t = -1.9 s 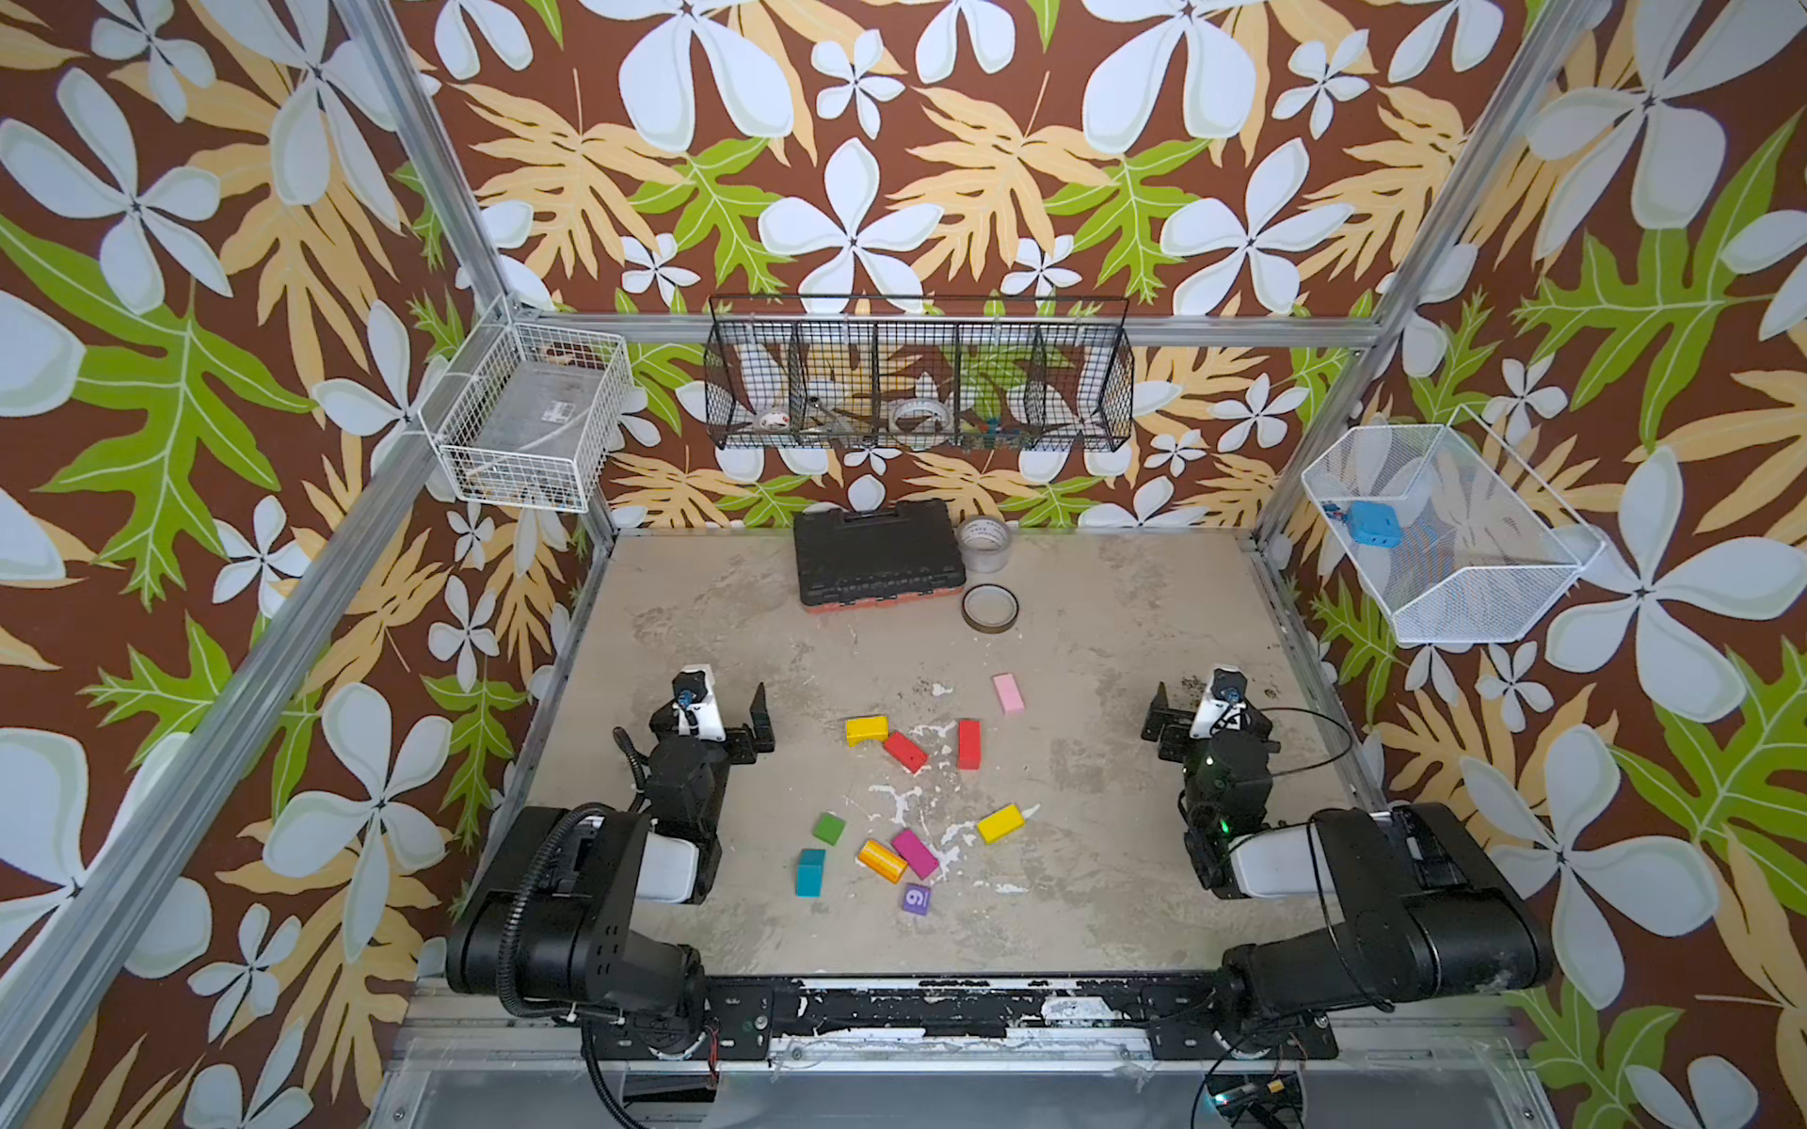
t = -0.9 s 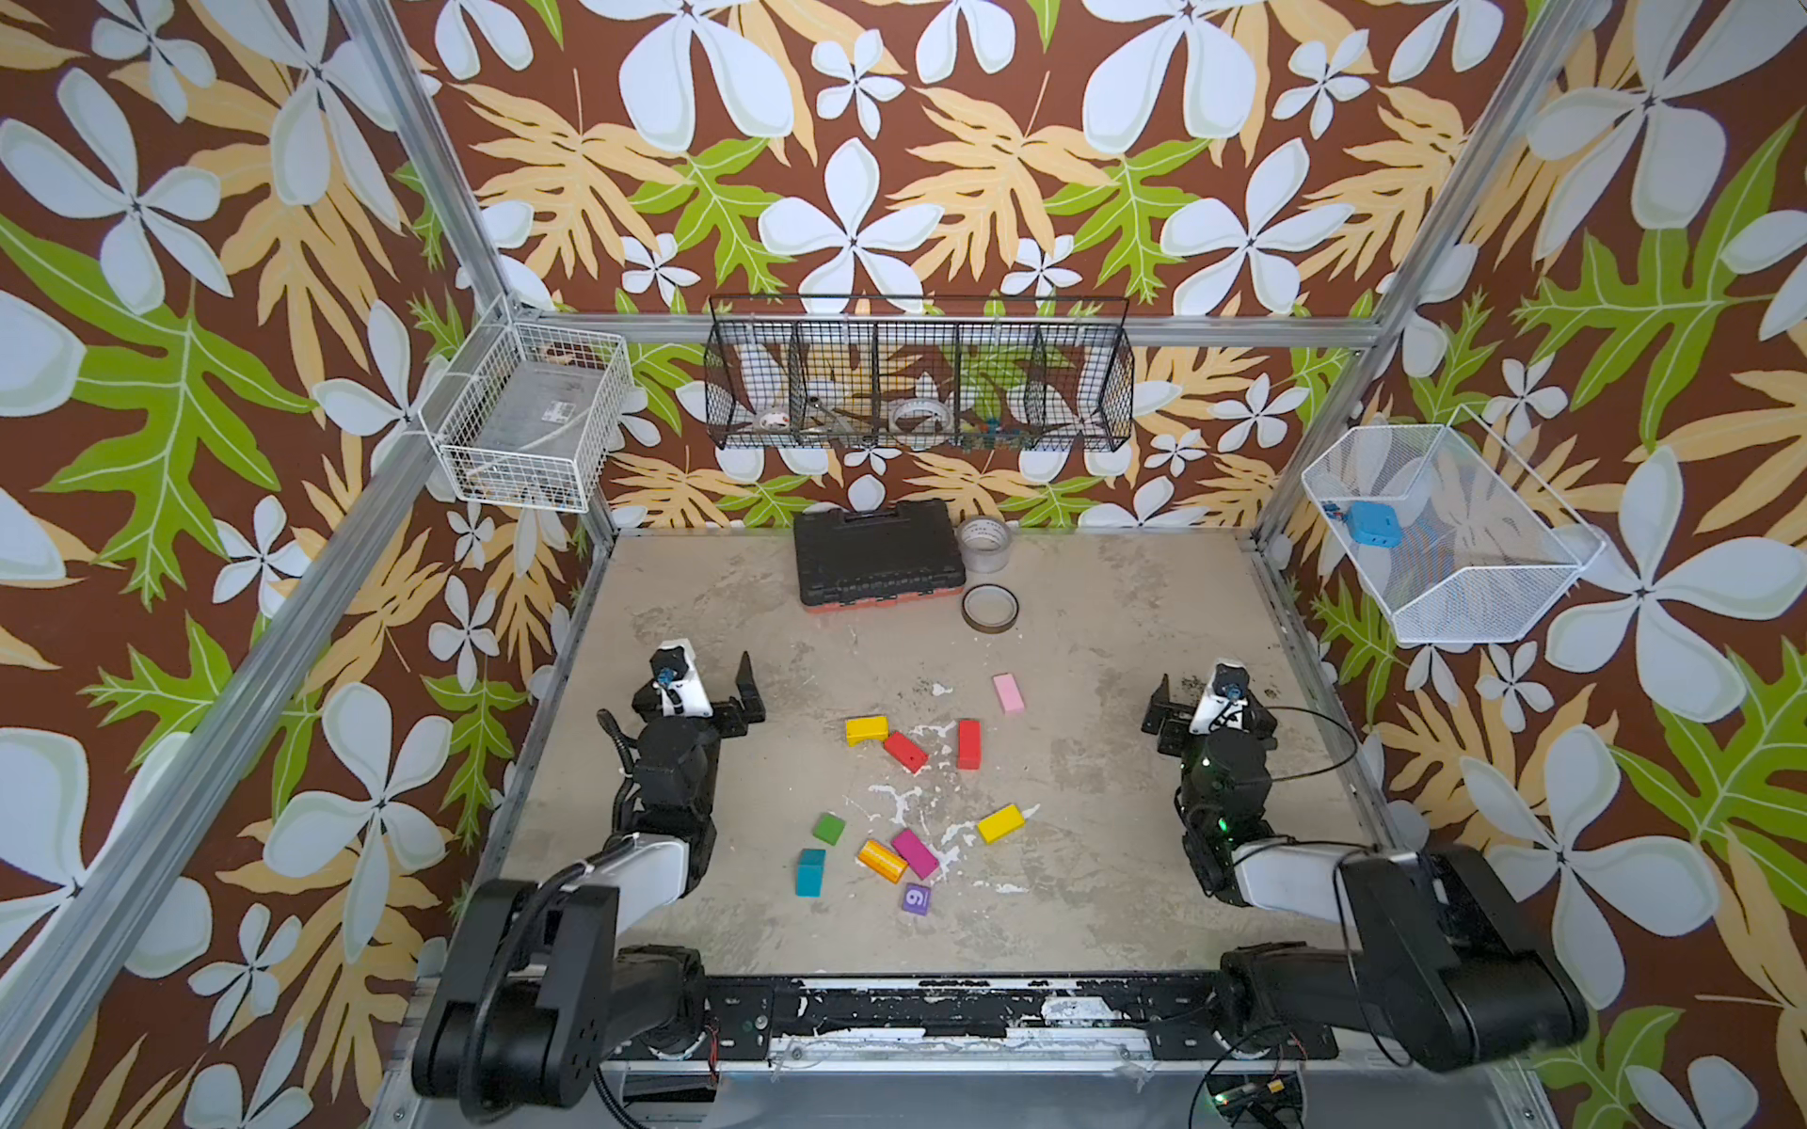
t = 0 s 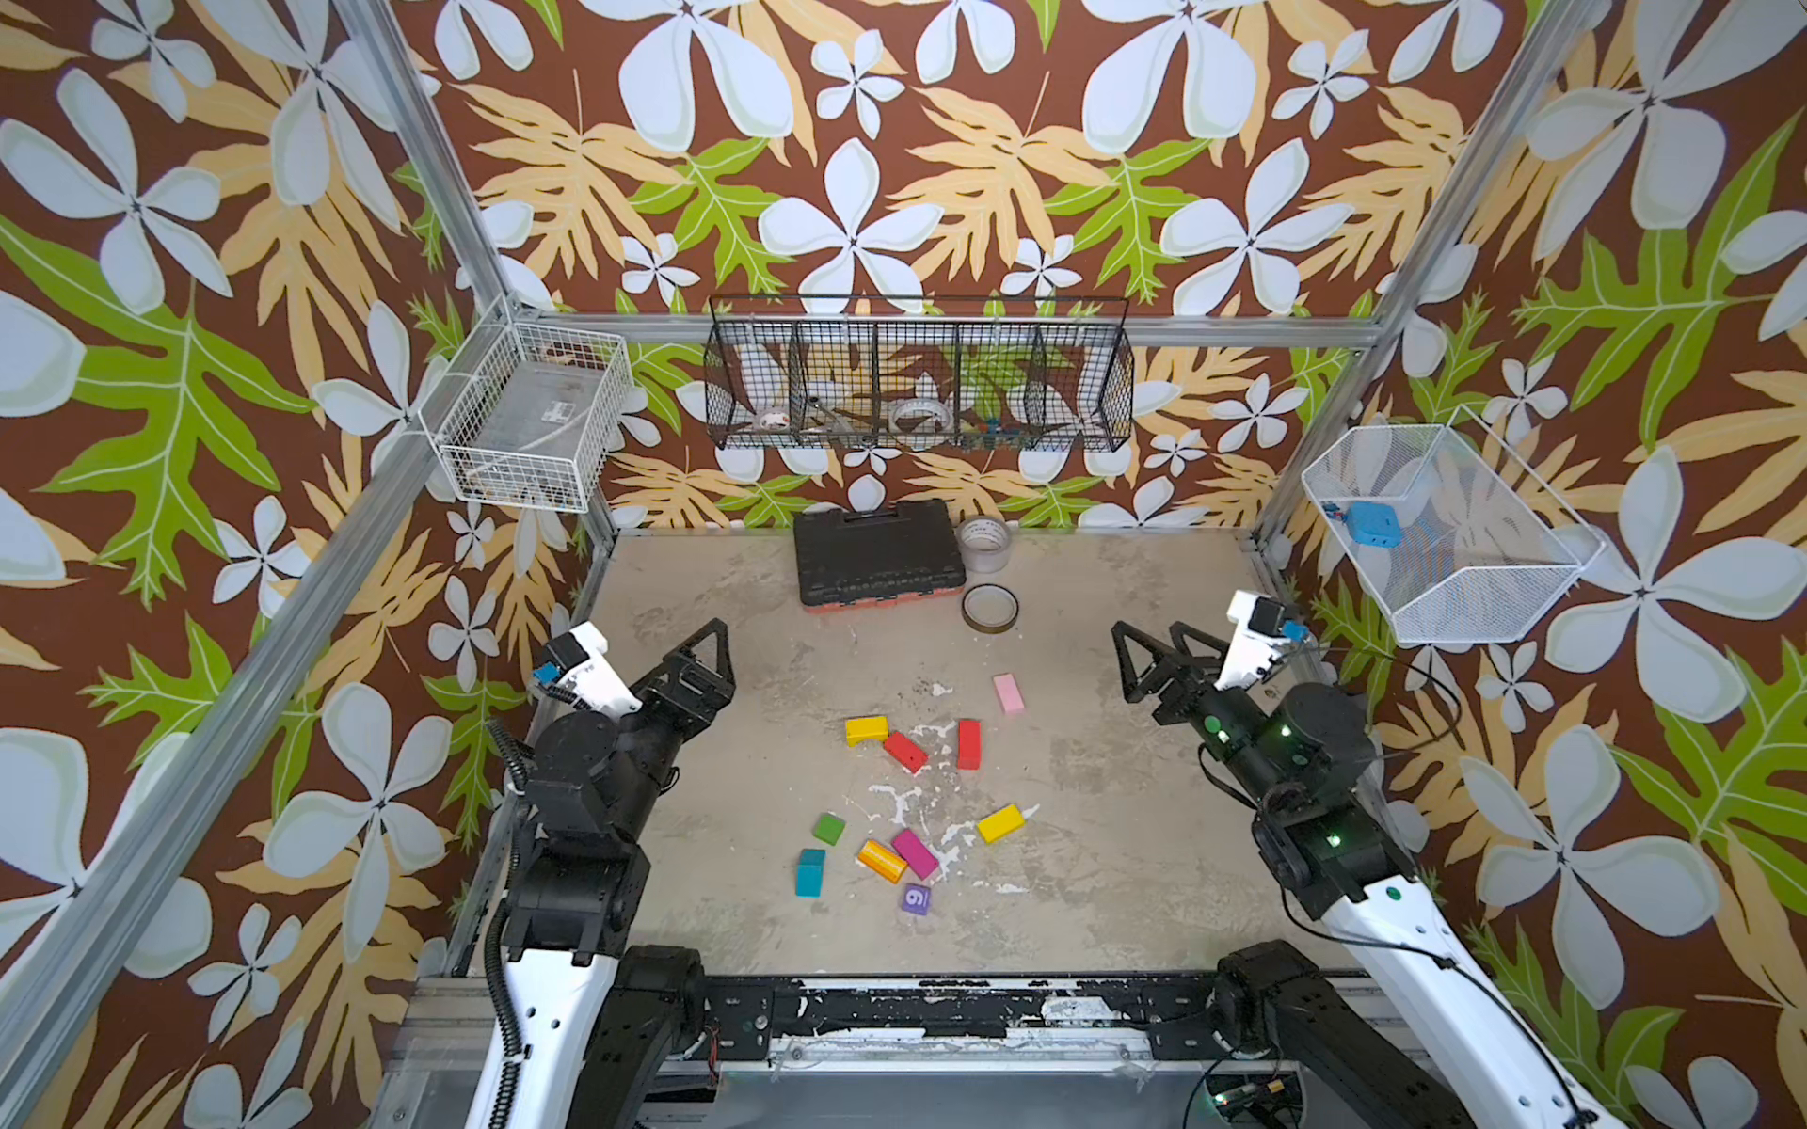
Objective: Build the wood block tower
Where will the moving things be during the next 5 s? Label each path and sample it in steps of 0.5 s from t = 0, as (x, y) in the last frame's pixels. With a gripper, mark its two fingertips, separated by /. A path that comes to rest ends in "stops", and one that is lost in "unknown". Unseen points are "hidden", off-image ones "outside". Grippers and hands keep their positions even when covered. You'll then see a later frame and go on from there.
robot's left gripper: (676, 662)/(721, 625) (749, 728)/(783, 694) (758, 727)/(791, 700) (759, 725)/(792, 698) (760, 726)/(793, 699) (762, 728)/(794, 700) (769, 730)/(801, 701) stops
robot's right gripper: (1116, 628)/(1169, 627) (985, 686)/(1041, 680) (954, 729)/(1008, 722) (948, 739)/(994, 731) (946, 741)/(981, 735) (957, 738)/(980, 735) (980, 736)/(999, 734) (1050, 727)/(1069, 728) (1077, 728)/(1096, 730) (1072, 727)/(1099, 729) (1067, 731)/(1117, 737)

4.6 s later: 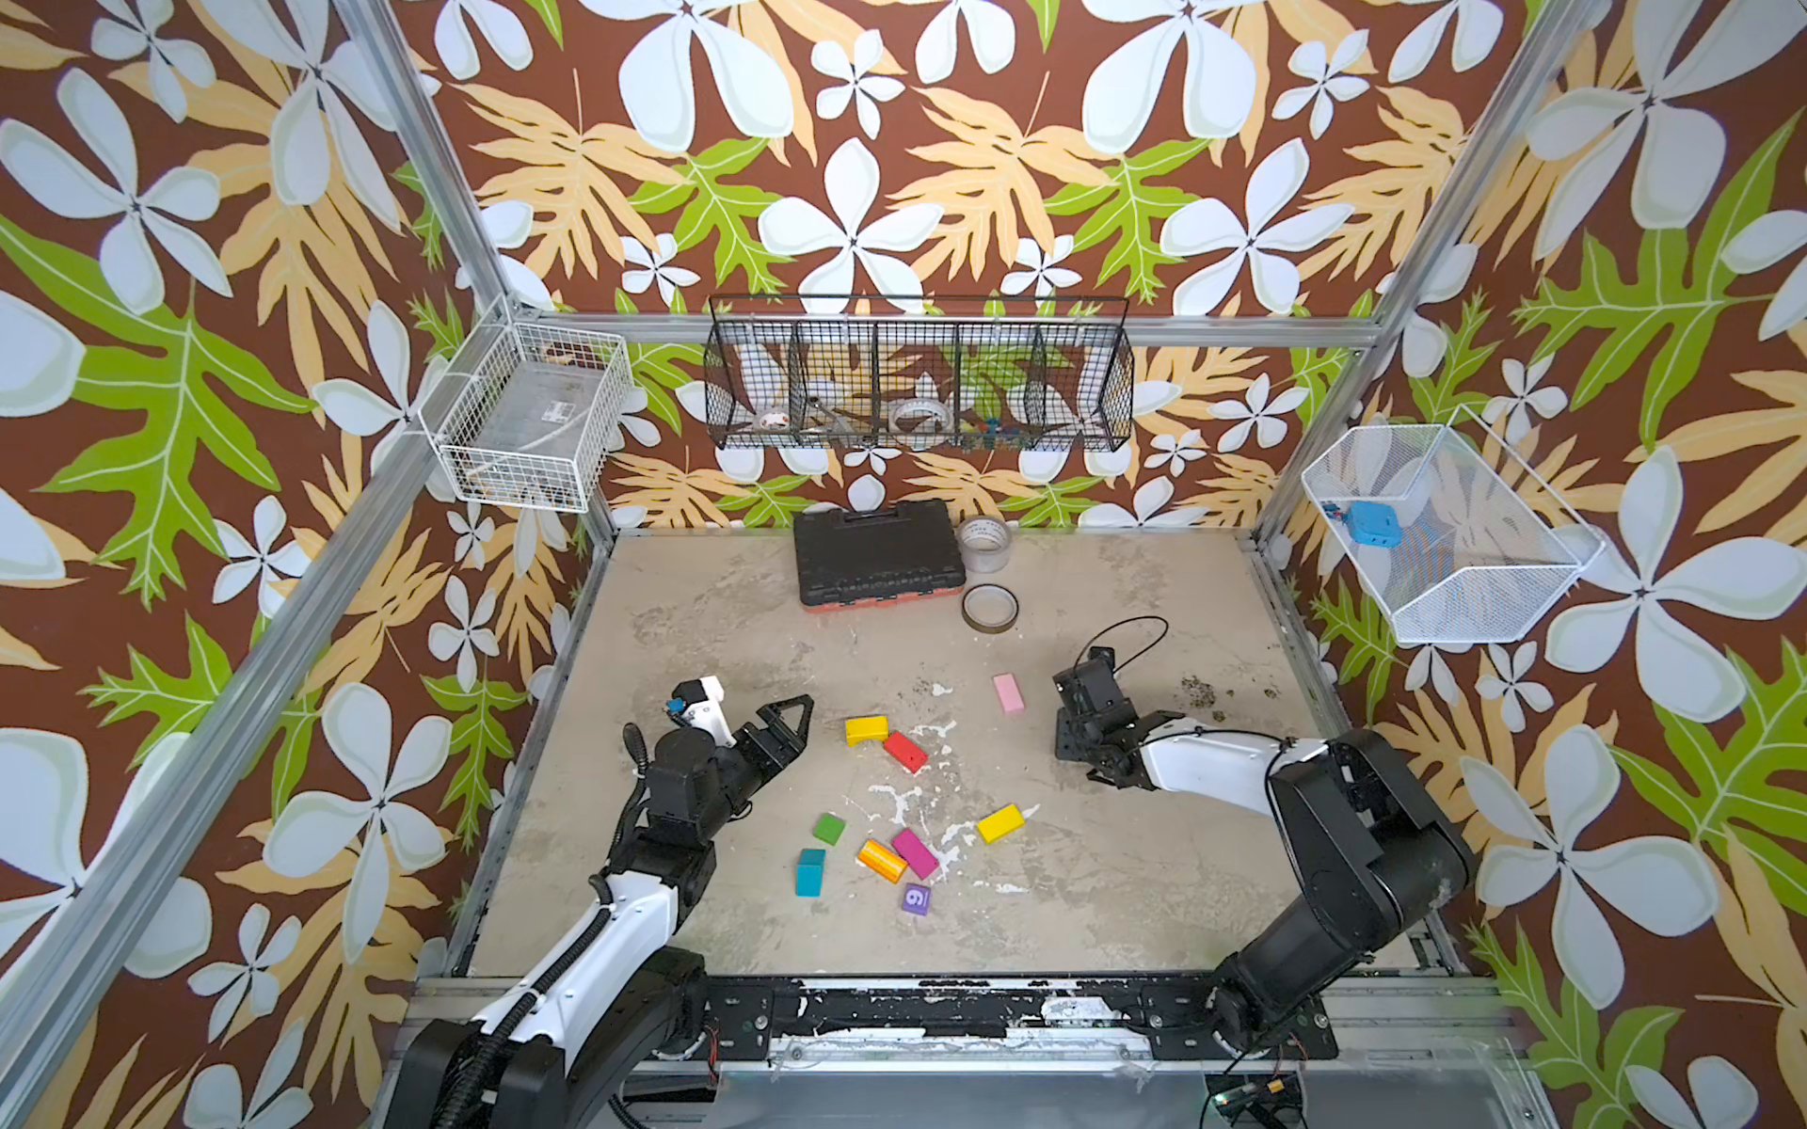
robot's left gripper: (779, 728)/(810, 700) (779, 728)/(810, 700) (780, 730)/(812, 701) (808, 734)/(846, 709) (810, 728)/(856, 703) (724, 749)/(767, 707) (741, 749)/(786, 708) (744, 745)/(788, 705) (748, 746)/(792, 708) (763, 741)/(809, 706) (809, 732)/(856, 707)
robot's right gripper: (1069, 727)/(1101, 730) (1071, 733)/(1118, 738) (1080, 733)/(1118, 739) (1092, 726)/(1131, 733) (1005, 715)/(1062, 710) (871, 724)/(928, 708) (832, 741)/(885, 722) (839, 737)/(883, 722) (842, 733)/(872, 723) (938, 743)/(975, 733) (998, 764)/(1034, 759)

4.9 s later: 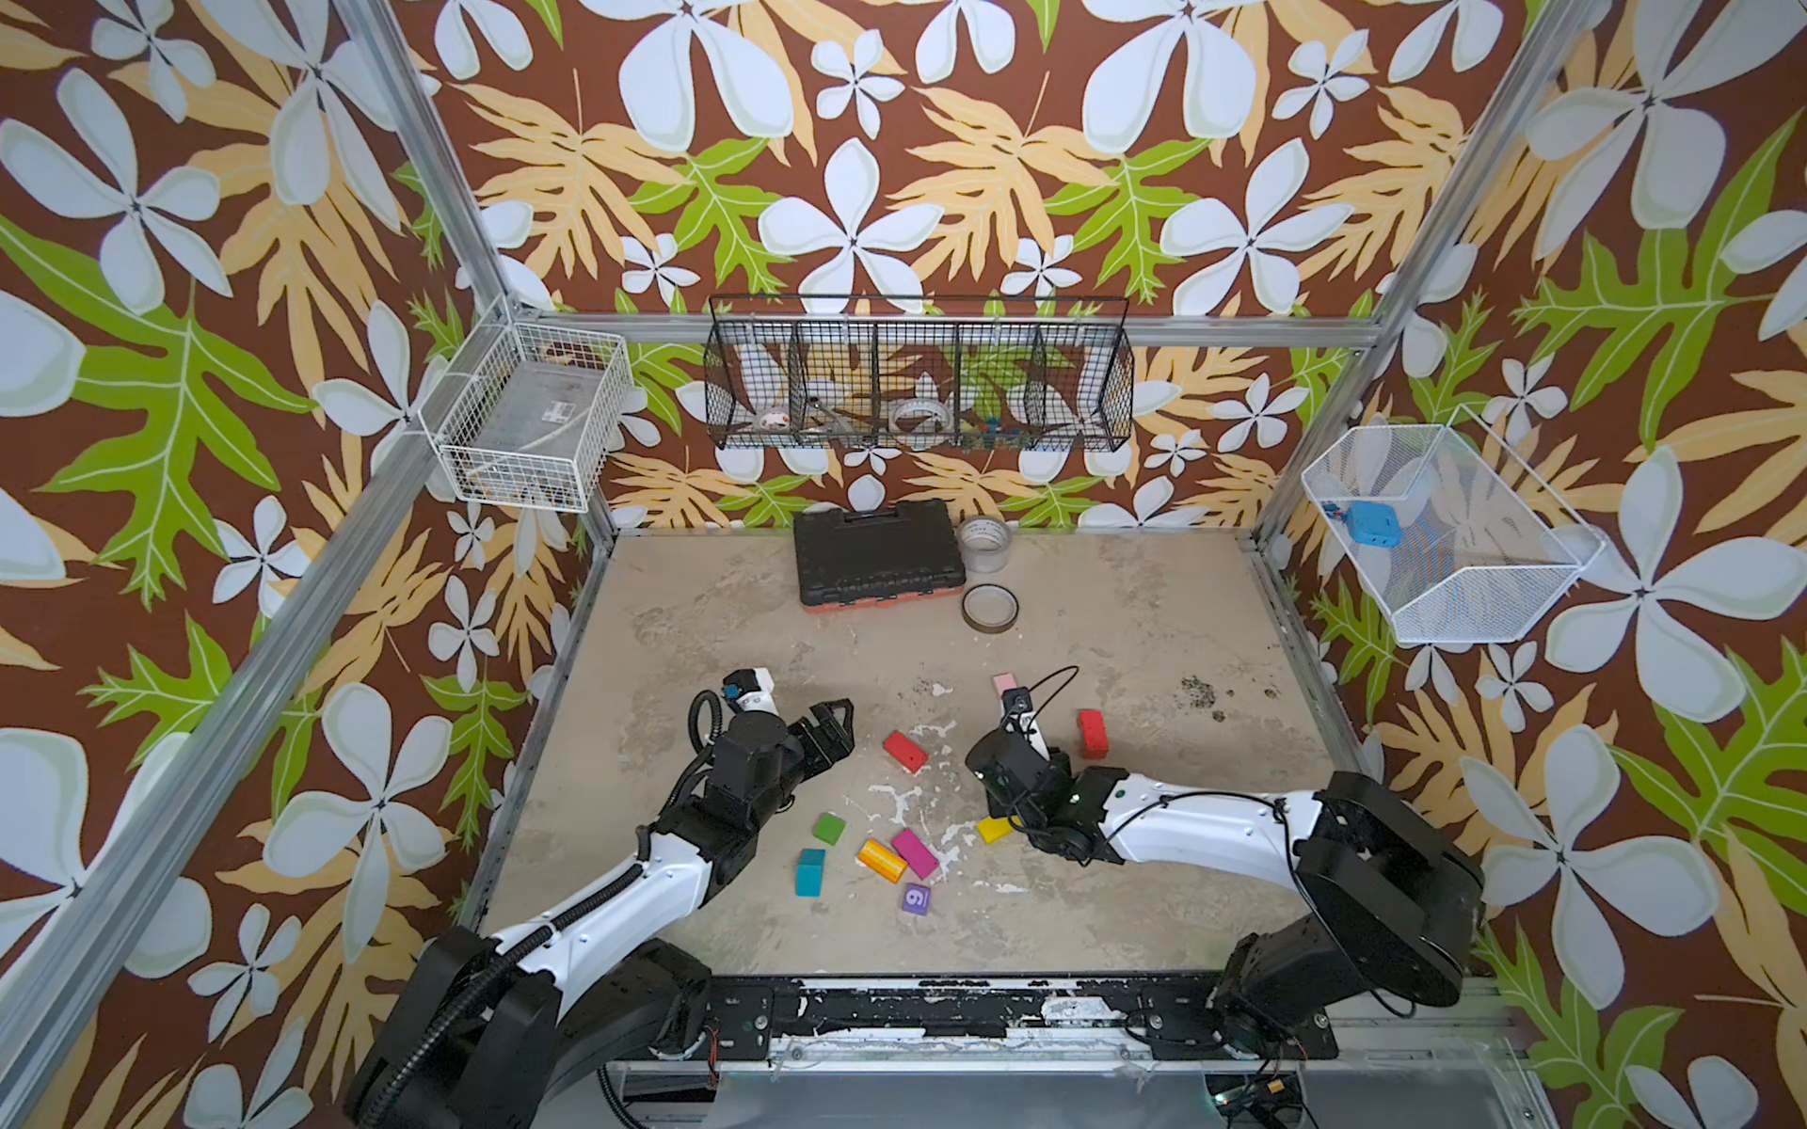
robot's left gripper: (802, 729)/(849, 704) (827, 737)/(874, 714) (830, 736)/(877, 714) (831, 736)/(878, 715) (832, 737)/(879, 716) (834, 737)/(881, 716) (841, 740)/(888, 720) (844, 741)/(891, 721) (930, 719)/(982, 715) (1021, 733)/(1070, 738) (1048, 745)/(1091, 756)
robot's right gripper: (995, 762)/(1031, 757) (1000, 761)/(1046, 756) (1010, 769)/(1068, 765) (1043, 774)/(1097, 775) (1050, 774)/(1101, 778) (1038, 765)/(1075, 766) (1055, 761)/(1079, 763) (1047, 760)/(1072, 760) (1085, 700)/(1138, 716) (1132, 699)/(1164, 715) (1111, 721)/(1136, 734)

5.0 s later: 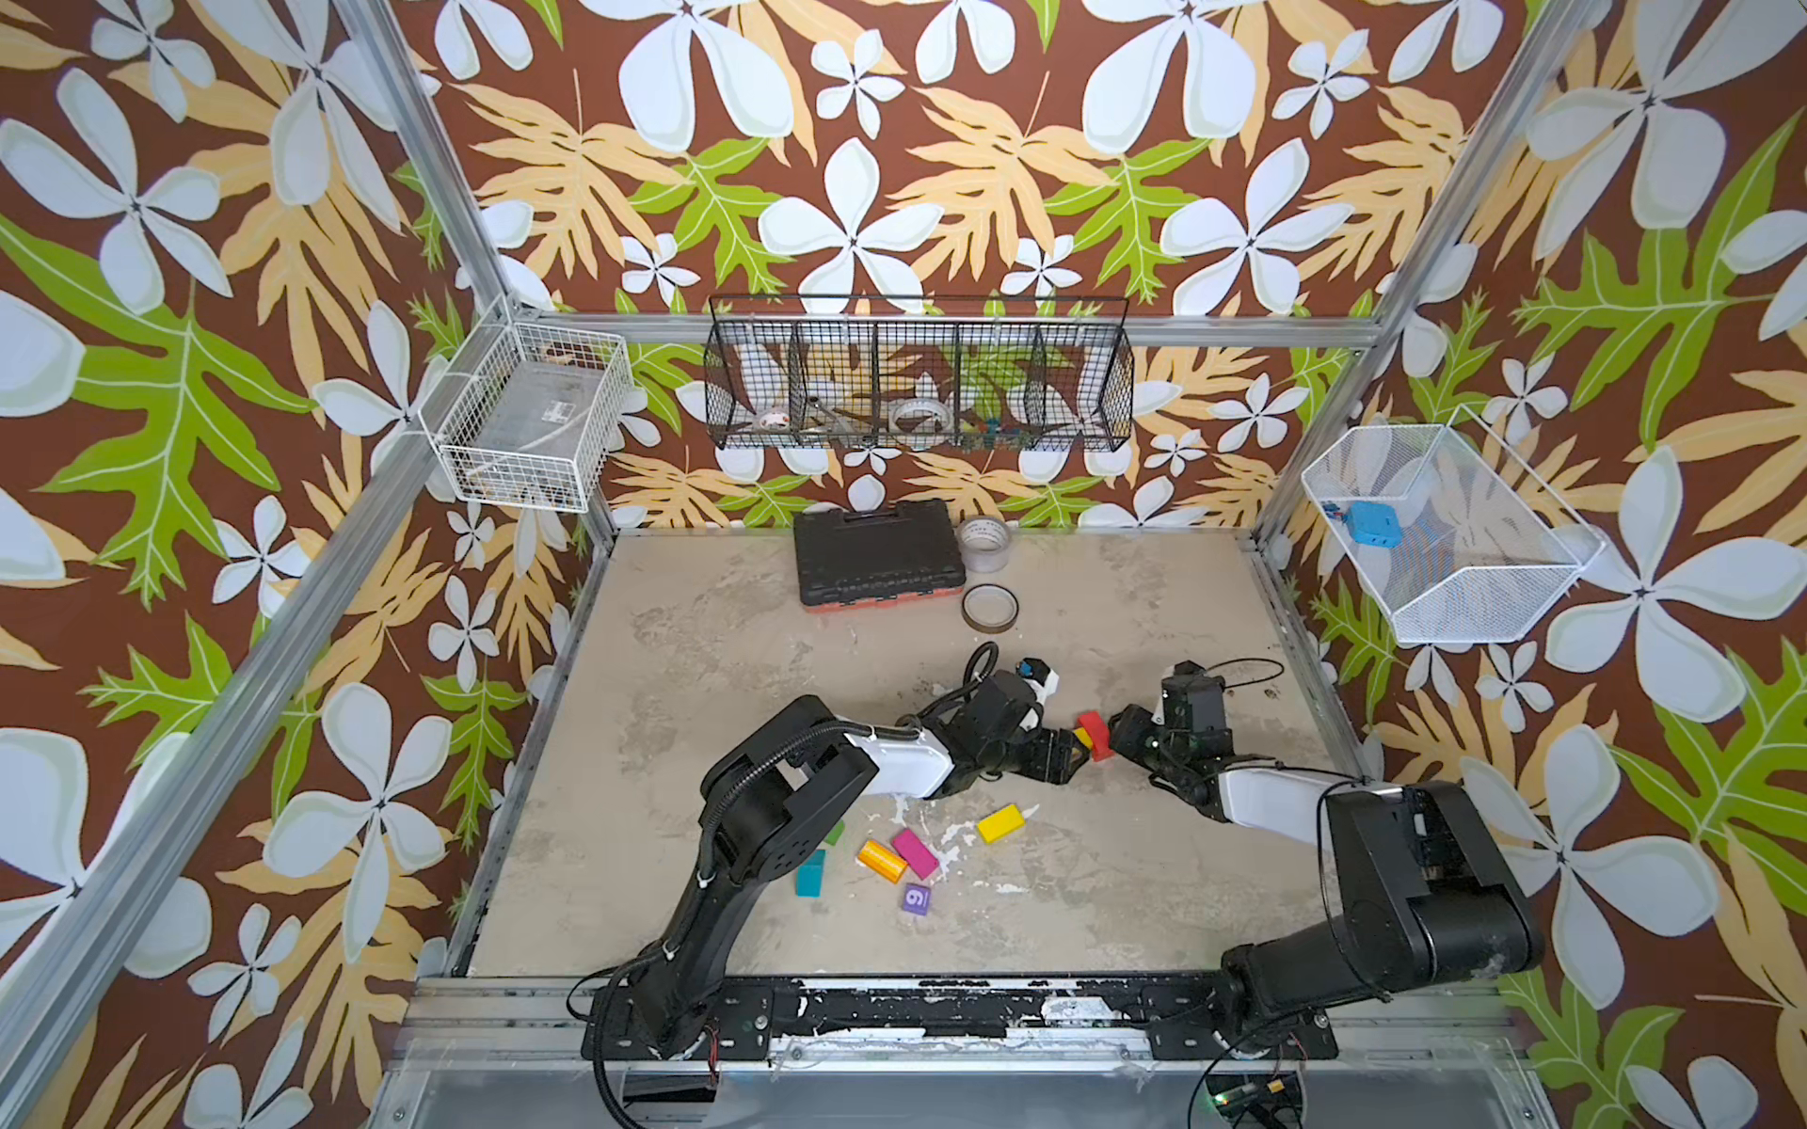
yellow rectangular block: (1070, 742) (1070, 752) (1071, 763) (1085, 777) hidden hidden hidden hidden (1081, 768) stops
robot's left gripper: (1049, 744)/(1092, 756) (1050, 755)/(1088, 766) (1060, 759)/(1076, 763) (1056, 762)/(1059, 762) (1041, 757)/(1049, 758) (1008, 732)/(1024, 735) (1001, 722)/(1018, 725) stops
robot's right gripper: (1111, 721)/(1136, 735) (1113, 728)/(1137, 741) (1108, 729)/(1132, 742) (1107, 726)/(1131, 738) (1104, 731)/(1142, 750) (1078, 771)/(1116, 785) (1066, 768)/(1090, 774) (1047, 767)/(1090, 773) (1062, 779)/(1107, 785) (1077, 797)/(1116, 803) (1094, 792)/(1121, 798)

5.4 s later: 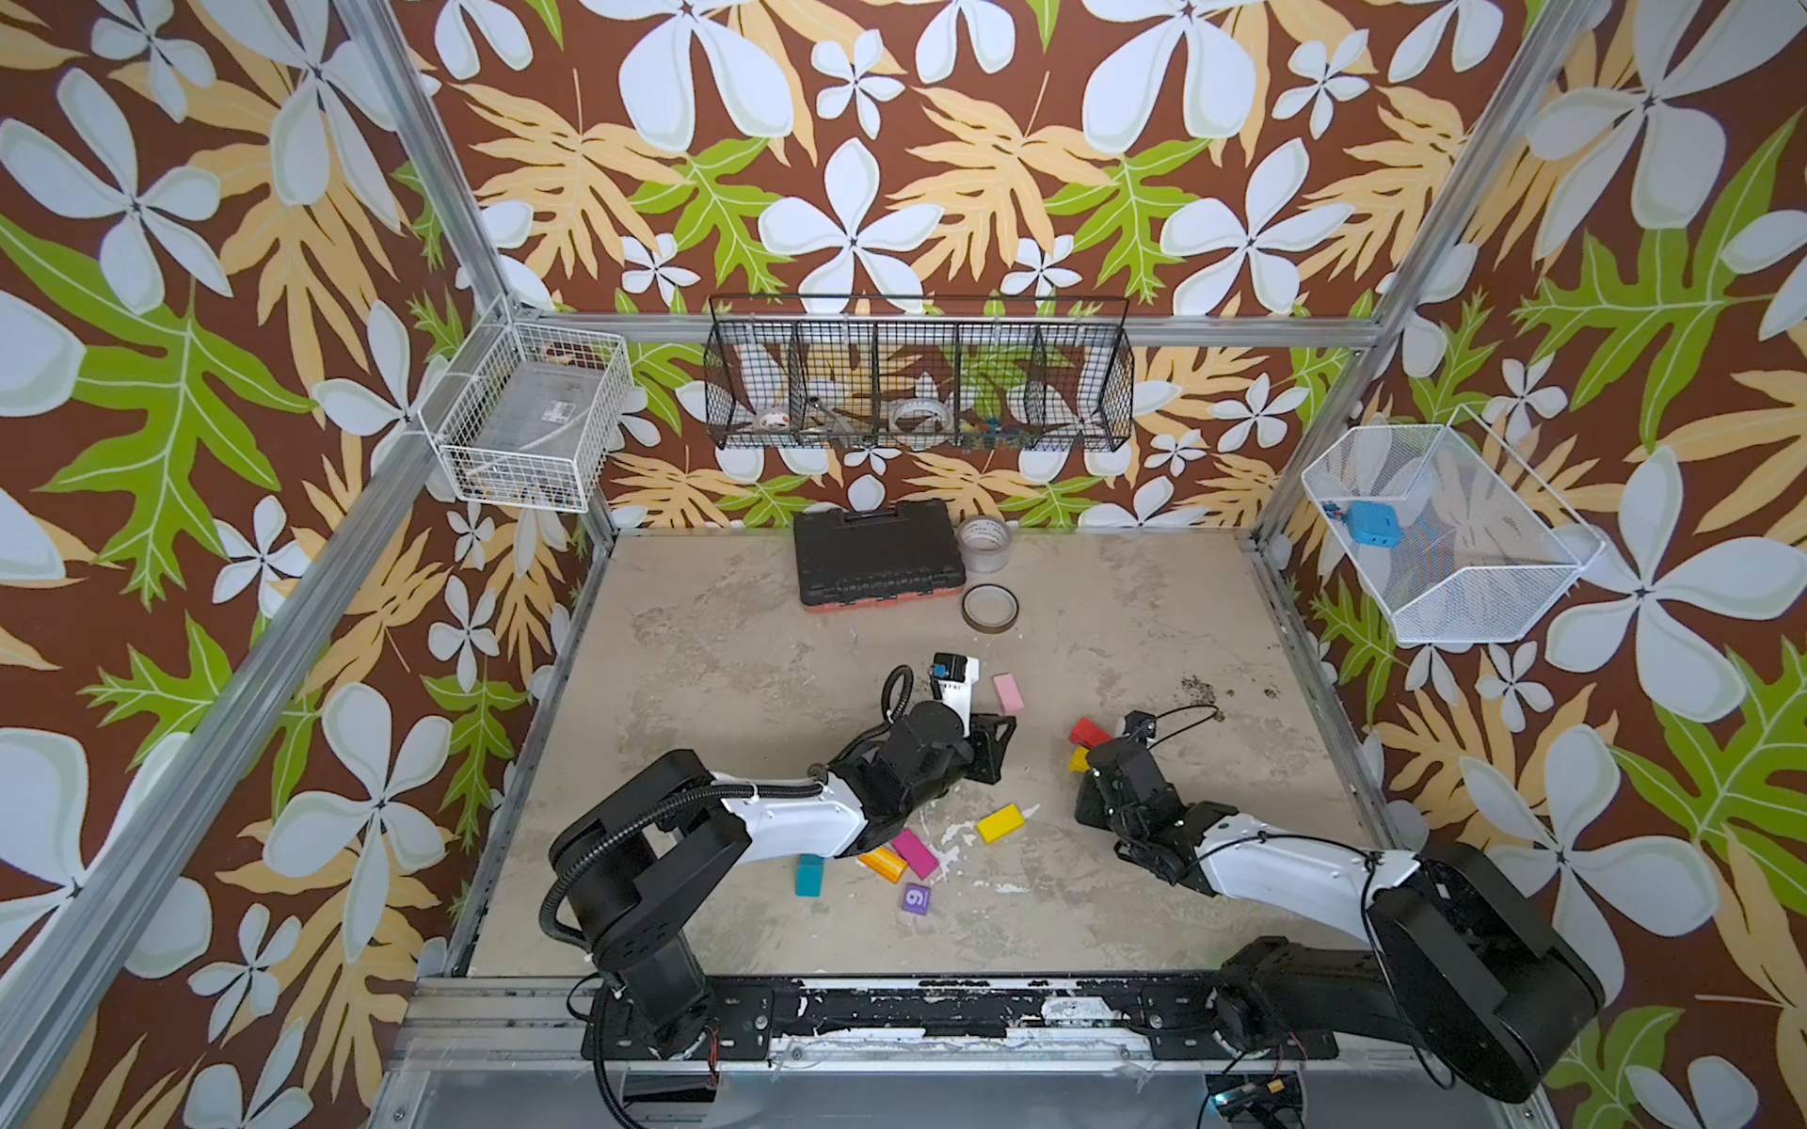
robot's left gripper: (999, 719)/(1016, 722) (999, 720)/(1016, 723) (1000, 720)/(1017, 723) (1001, 722)/(1017, 725) (1001, 722)/(1018, 725) (895, 678)/(930, 675) (784, 706)/(840, 690) stops
robot's right gripper: (1087, 783)/(1109, 789) (1085, 771)/(1107, 777) (1083, 764)/(1105, 769) (1082, 752)/(1115, 761) (1117, 727)/(1152, 745) (1048, 681)/(1094, 694) (995, 683)/(1040, 684) (991, 690)/(1028, 688) (992, 693)/(1022, 692) (994, 685)/(1010, 684) (1016, 669)/(1033, 670)

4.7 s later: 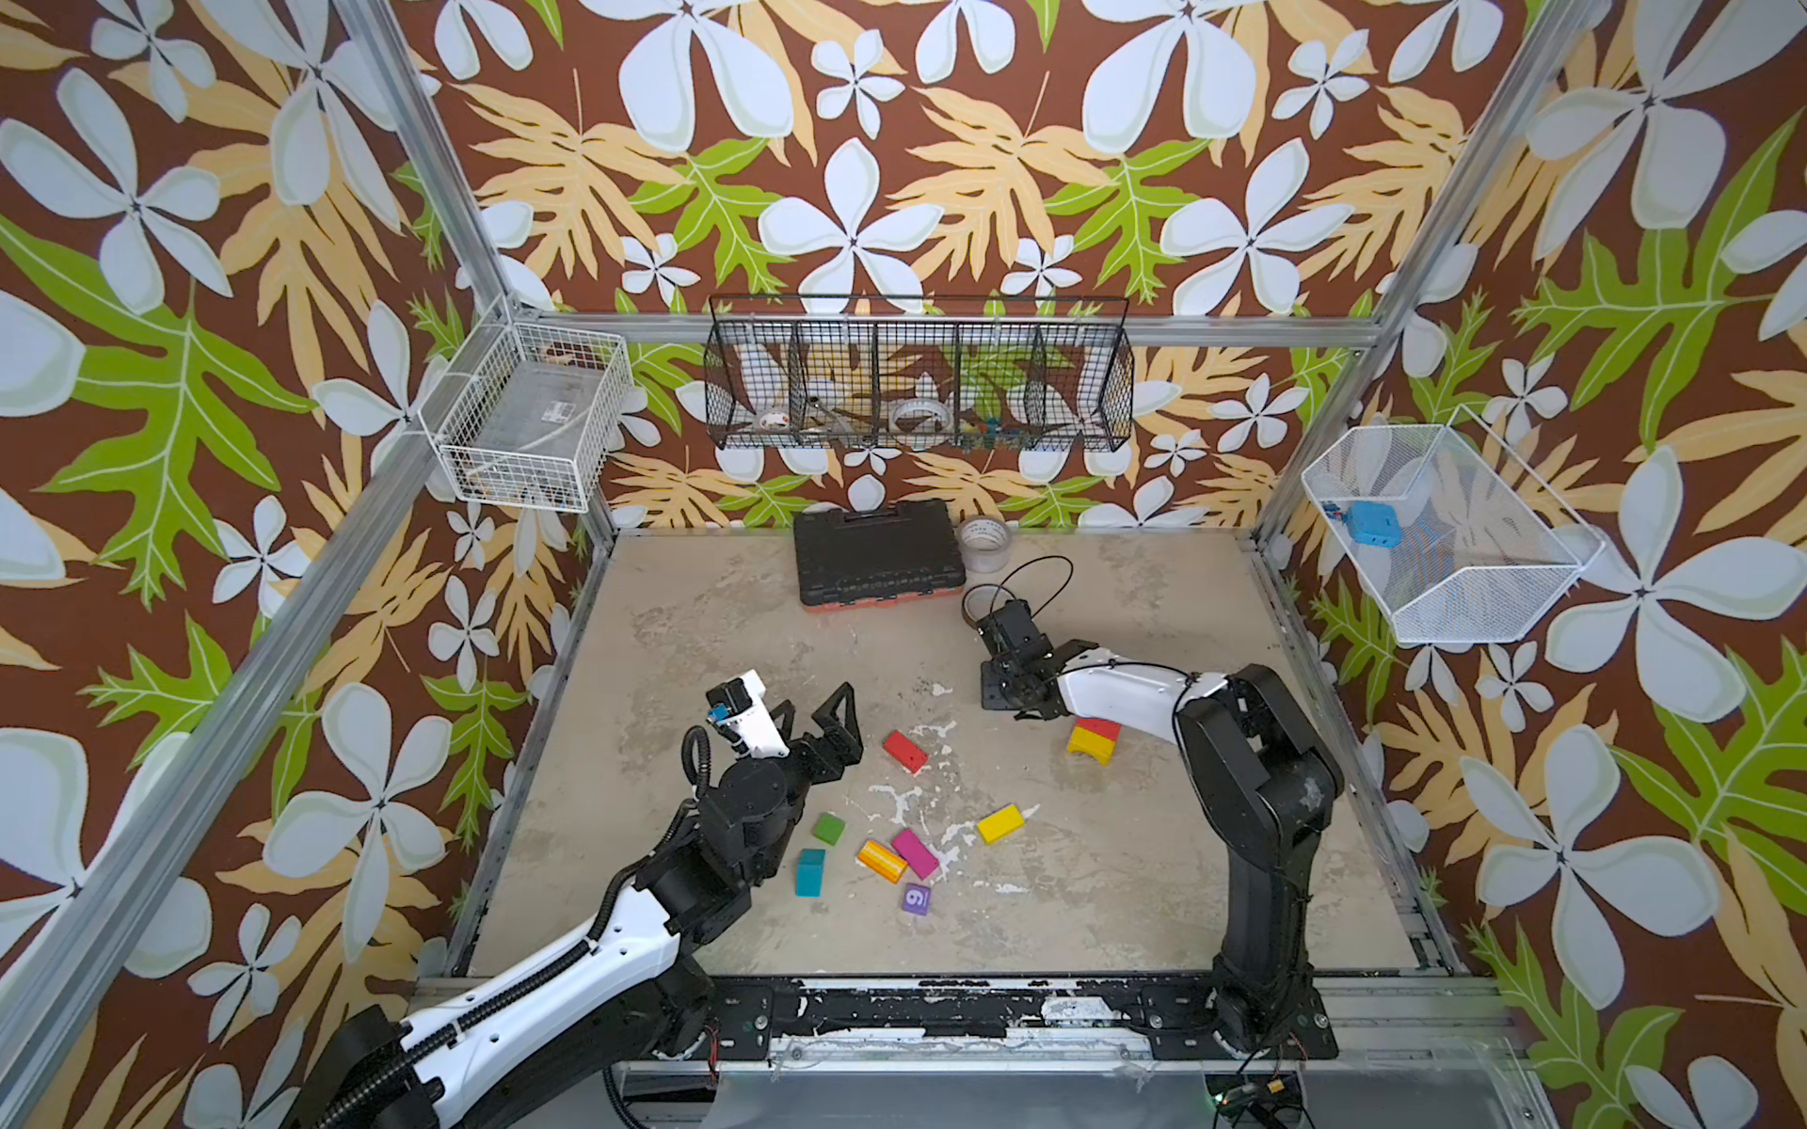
robot's right gripper: (998, 686)/(1014, 686) (1042, 666)/(1059, 669) (1116, 693)/(1134, 699) (1115, 719)/(1132, 727) (1102, 728)/(1119, 737) (1097, 727)/(1114, 735) (1093, 724)/(1115, 734) (1094, 721)/(1120, 733) (1096, 722)/(1122, 734) (1099, 704)/(1130, 719) (1054, 692)/(1102, 705)

